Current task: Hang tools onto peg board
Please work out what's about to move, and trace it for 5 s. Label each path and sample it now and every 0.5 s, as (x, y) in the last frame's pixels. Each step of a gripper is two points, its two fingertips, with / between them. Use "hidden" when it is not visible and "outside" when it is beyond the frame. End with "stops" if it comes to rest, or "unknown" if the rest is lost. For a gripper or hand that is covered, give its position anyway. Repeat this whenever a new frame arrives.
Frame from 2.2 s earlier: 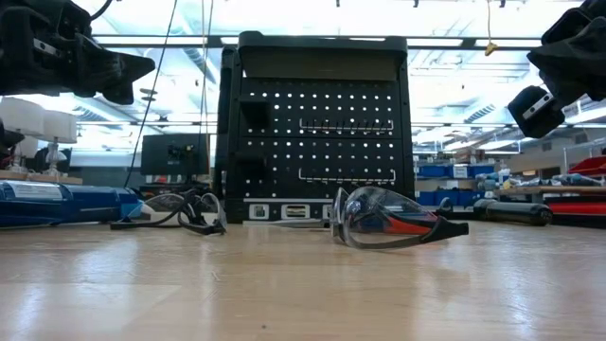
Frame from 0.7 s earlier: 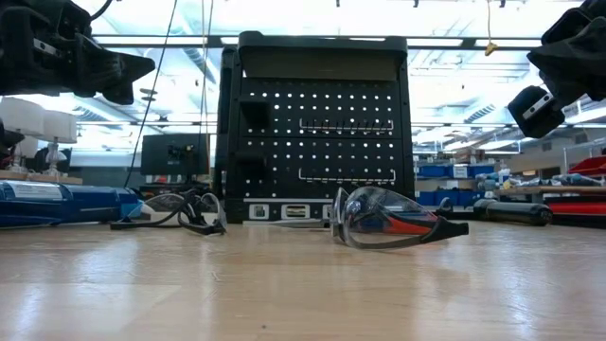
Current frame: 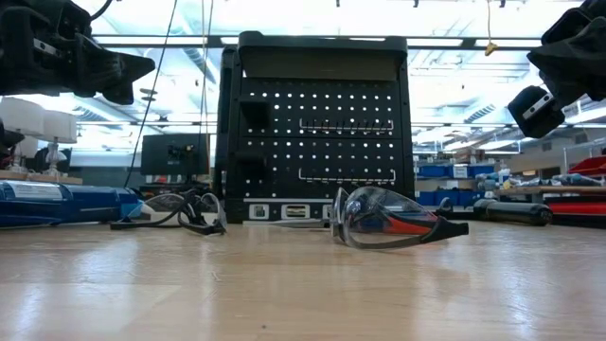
robot's left gripper: (153, 67)/(152, 66) (152, 40)/(151, 40) (147, 12)/(146, 11) (146, 7)/(145, 6) (169, 54)/(169, 53) (208, 80)/(209, 78) (227, 115)/(231, 111) (236, 127)/(240, 123) (235, 129)/(239, 125) (226, 130)/(230, 130) (226, 128)/(231, 128)
robot's right gripper: (533, 57)/(529, 61) (532, 43)/(528, 47) (505, 44)/(502, 47) (490, 43)/(488, 45) (470, 57)/(470, 58) (421, 63)/(421, 64) (378, 121)/(378, 125) (343, 147)/(343, 150) (315, 169)/(313, 169) (306, 196)/(304, 192) (304, 213)/(302, 208)

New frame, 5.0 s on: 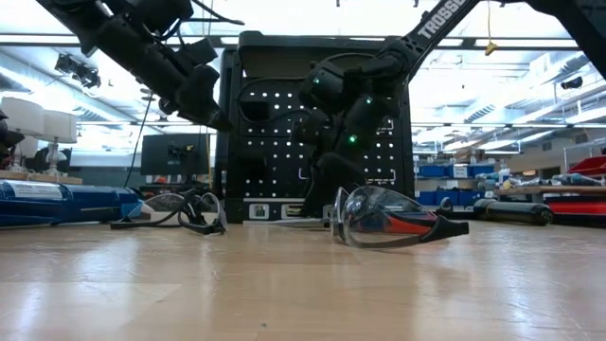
black and silver spirit level: (294, 211) (298, 210) (301, 150) (328, 112) (344, 111) (347, 115) stops
robot's left gripper: (226, 128)/(231, 128) (227, 127)/(232, 127) (226, 125)/(231, 127) (234, 115)/(239, 116) (243, 120)/(248, 121) (248, 126)/(253, 128) (249, 126)/(254, 128) stops
robot's right gripper: (304, 213)/(302, 208) (308, 211)/(307, 208) (302, 156)/(302, 152) (333, 108)/(334, 104) (350, 111)/(349, 106) (351, 116)/(351, 111) (353, 123)/(352, 113) (352, 124)/(353, 113) (348, 128)/(349, 108) (342, 128)/(342, 119) (360, 165)/(349, 163)

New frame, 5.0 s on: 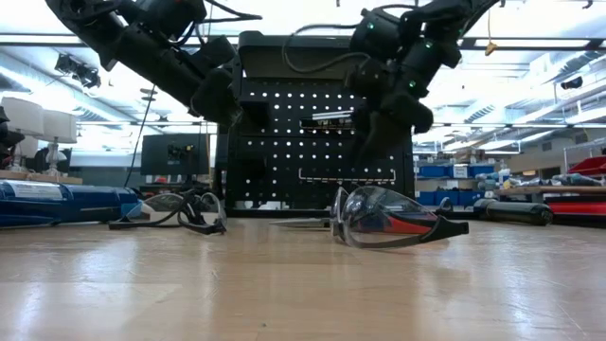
black-framed safety glasses: (172, 213) (172, 213) (172, 213) (172, 213) (174, 212) (229, 117) (248, 20) (258, 0) (263, 0) hidden hidden
robot's left gripper: (253, 128)/(256, 129) (221, 158)/(213, 152) (220, 167)/(207, 173) (224, 206)/(208, 216) (225, 207)/(217, 212) (253, 133)/(253, 133) outside outside (258, 1)/(258, 1) (253, 22)/(253, 22) (252, 23)/(257, 23)
robot's right gripper: (360, 165)/(349, 163) (364, 169)/(352, 167) (363, 170)/(352, 167) (361, 169)/(352, 166) (361, 169)/(352, 166) (361, 170)/(359, 163) (351, 160)/(355, 155) (339, 152)/(344, 147) (336, 148)/(341, 144) stops

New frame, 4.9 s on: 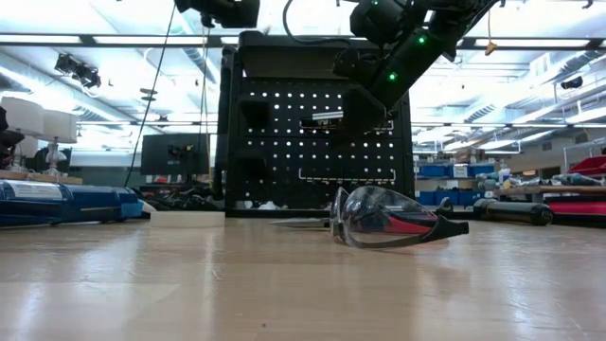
grey-framed safety glasses: (394, 218) (394, 218) (394, 218) (394, 218) (394, 218) (394, 218) (391, 211) (376, 174) (362, 137) (355, 89) (375, 11)
robot's left gripper: (253, 24)/(256, 24) (250, 6)/(256, 6) outside outside (273, 22)/(274, 23) (266, 16)/(267, 16) (262, 16)/(264, 17) (262, 18)/(263, 18) (261, 19)/(263, 19) (258, 40)/(260, 41) (259, 43)/(261, 44)
robot's right gripper: (332, 146)/(338, 142) (332, 146)/(338, 142) (342, 127)/(344, 127) (390, 162)/(369, 164) (373, 158)/(350, 158) (363, 200)/(341, 195) (359, 203)/(346, 199) (362, 209)/(359, 208) (347, 180)/(346, 180) (361, 72)/(361, 72) (400, 8)/(400, 7)

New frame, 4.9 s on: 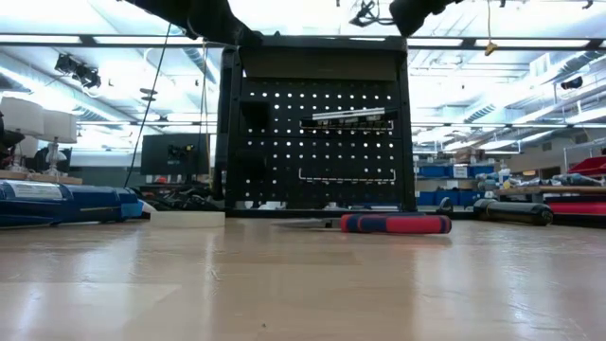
grey-framed safety glasses: (375, 14) (376, 0) (375, 15) (375, 29) hidden hidden hidden hidden hidden hidden hidden
robot's left gripper: (259, 43)/(261, 43) (259, 44)/(261, 45) (261, 44)/(262, 44) (260, 46)/(262, 46) (260, 46)/(262, 46) (260, 46)/(261, 47) (260, 52)/(261, 52) (290, 119)/(290, 119) (318, 183)/(319, 182) (311, 223)/(313, 227) (322, 211)/(323, 212)
robot's right gripper: (397, 12)/(397, 12) outside (397, 11)/(397, 10) (396, 29)/(396, 29) (393, 31)/(396, 27) (391, 30)/(396, 26) outside (382, 58)/(383, 58) (380, 101)/(379, 102) (382, 109)/(382, 110) (382, 109)/(382, 110)

